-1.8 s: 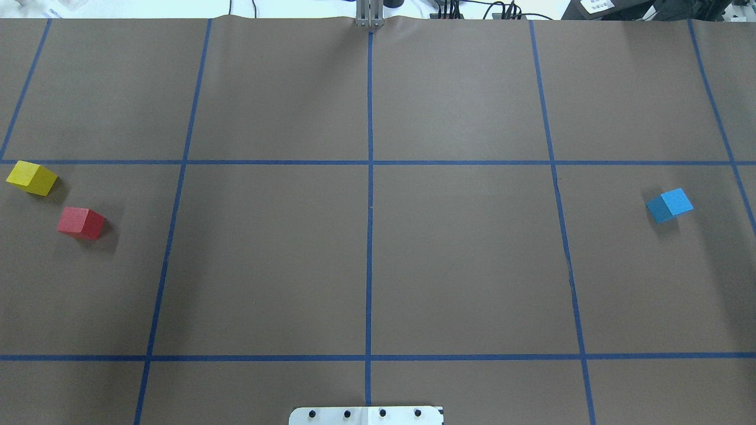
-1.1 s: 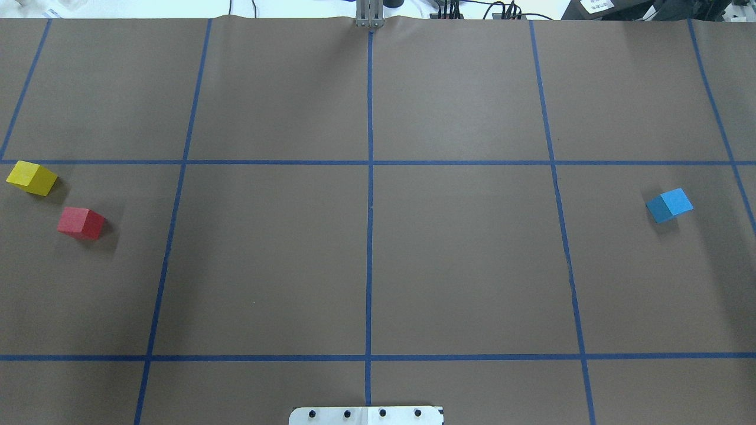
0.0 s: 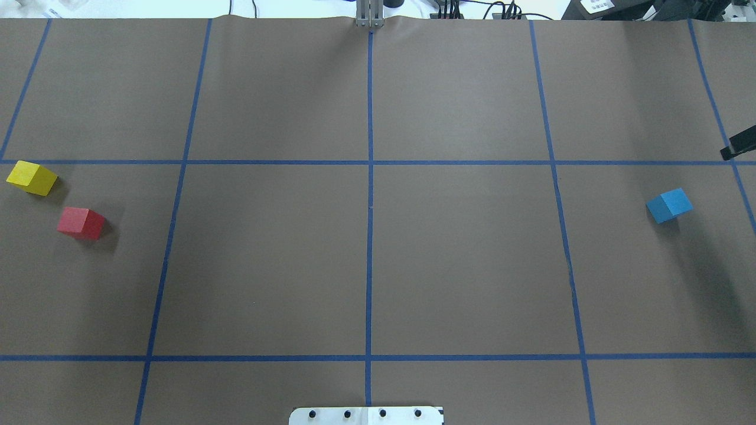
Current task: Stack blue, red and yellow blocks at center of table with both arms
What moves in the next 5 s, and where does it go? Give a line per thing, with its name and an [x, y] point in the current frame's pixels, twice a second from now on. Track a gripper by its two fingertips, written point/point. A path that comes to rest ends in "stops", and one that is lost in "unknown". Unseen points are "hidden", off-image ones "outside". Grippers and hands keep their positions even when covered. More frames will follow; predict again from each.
blue block: [670, 205] [670, 205] [665, 203] [660, 200] [655, 197] [562, 146] [485, 138] [382, 190] [372, 201] [363, 211] [363, 211]
robot's right gripper: [727, 156]/outside [658, 181]/[696, 172] [654, 197]/[691, 188] [655, 204]/[686, 196] [646, 196]/[666, 190] [552, 140]/[574, 135] [418, 145]/[443, 144] [369, 185]/[393, 184] [357, 200]/[381, 199] [345, 200]/[385, 201] [370, 163]/[415, 166]

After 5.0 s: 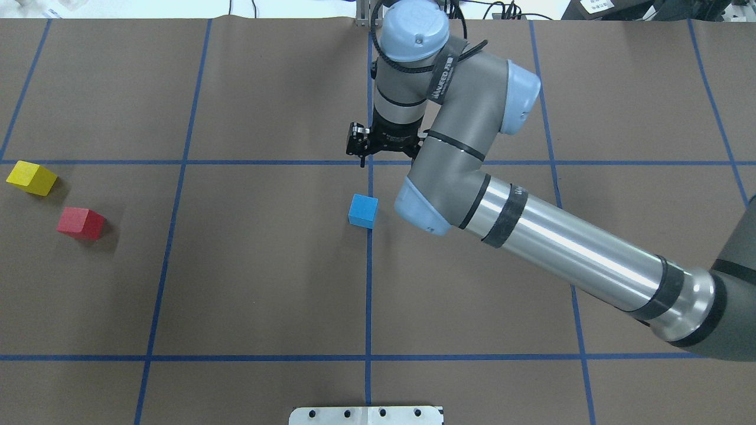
red block: [81, 223] [81, 223] [81, 223] [81, 223] [81, 223] [85, 223] [95, 220] [162, 191] [228, 162] [324, 177] [352, 197]
robot's left gripper: outside outside/[25, 170] [32, 208]/[76, 208] [48, 214]/[90, 213] [55, 216]/[97, 215] [65, 222]/[104, 222] [83, 217]/[108, 217] [147, 174]/[176, 173] [259, 159]/[290, 157] [331, 179]/[360, 181] [343, 193]/[371, 198]
robot's right gripper: [367, 164]/[413, 168] [486, 136]/[533, 134] [547, 132]/[593, 125] [556, 132]/[602, 125] [562, 136]/[608, 128] [561, 138]/[607, 130] [559, 138]/[605, 131] [560, 137]/[605, 130] [571, 129]/[617, 123] [596, 124]/[642, 119] [600, 124]/[646, 120]

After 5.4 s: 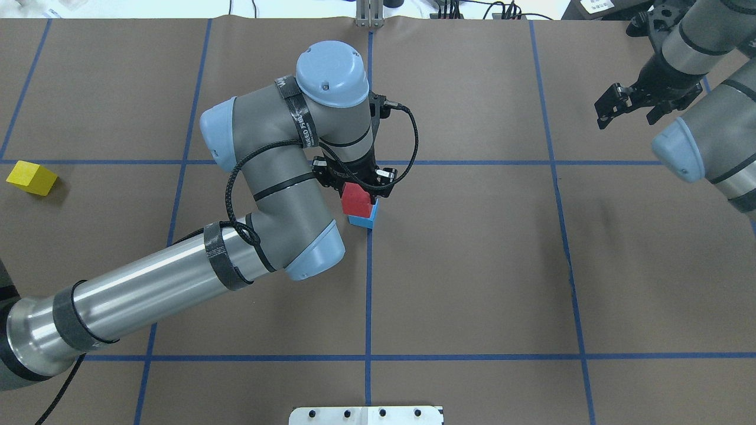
robot's left gripper: [348, 195]/[374, 200] [348, 196]/[374, 201] [349, 195]/[376, 200] [344, 191]/[386, 198] [309, 152]/[356, 158] [132, 113]/[178, 128] [3, 110]/[44, 130] outside/[22, 155] outside/[34, 159] outside/[33, 165] outside/[36, 166]

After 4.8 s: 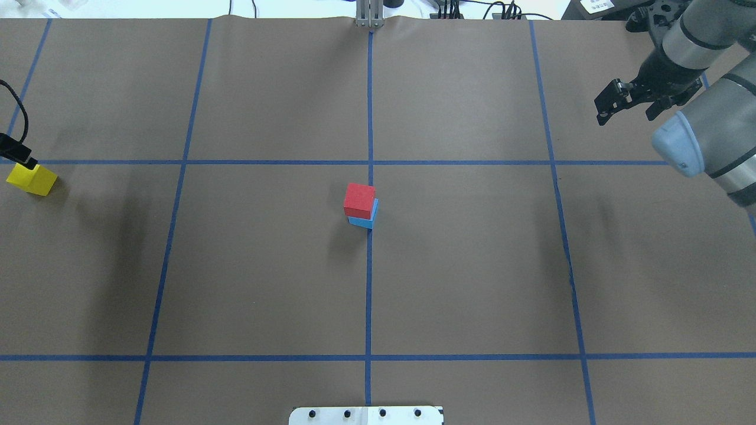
yellow block: [32, 178] [32, 178] [32, 178] [52, 164] [87, 138] [149, 117] [305, 135] [349, 180] [361, 194] stops
robot's left gripper: outside/[34, 165] [10, 166]/[46, 175] [13, 174]/[48, 184] [29, 173]/[51, 179] [49, 149]/[72, 154] [171, 116]/[199, 118] [309, 143]/[340, 145] [349, 190]/[377, 192] stops

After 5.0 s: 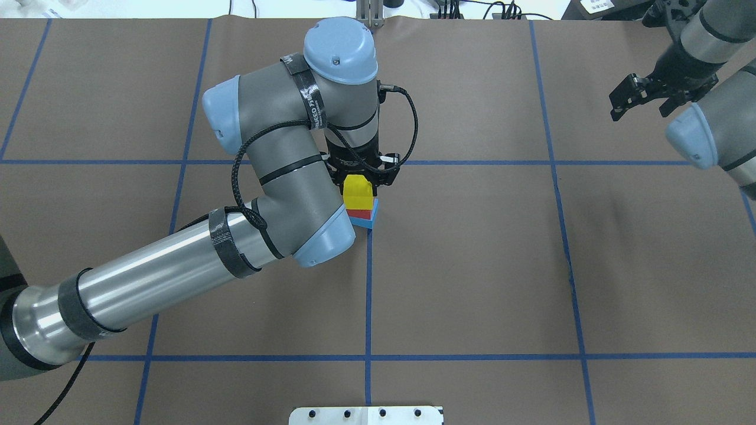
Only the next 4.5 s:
robot's left gripper: [347, 191]/[375, 192] [342, 189]/[381, 190] [329, 167]/[379, 167] [200, 138]/[255, 141] outside/[47, 118] outside outside outside outside outside
robot's right gripper: [615, 118]/[660, 113] [615, 118]/[661, 114] [617, 115]/[662, 112] [631, 105]/[678, 100] [687, 104]/[737, 97] outside outside outside outside outside

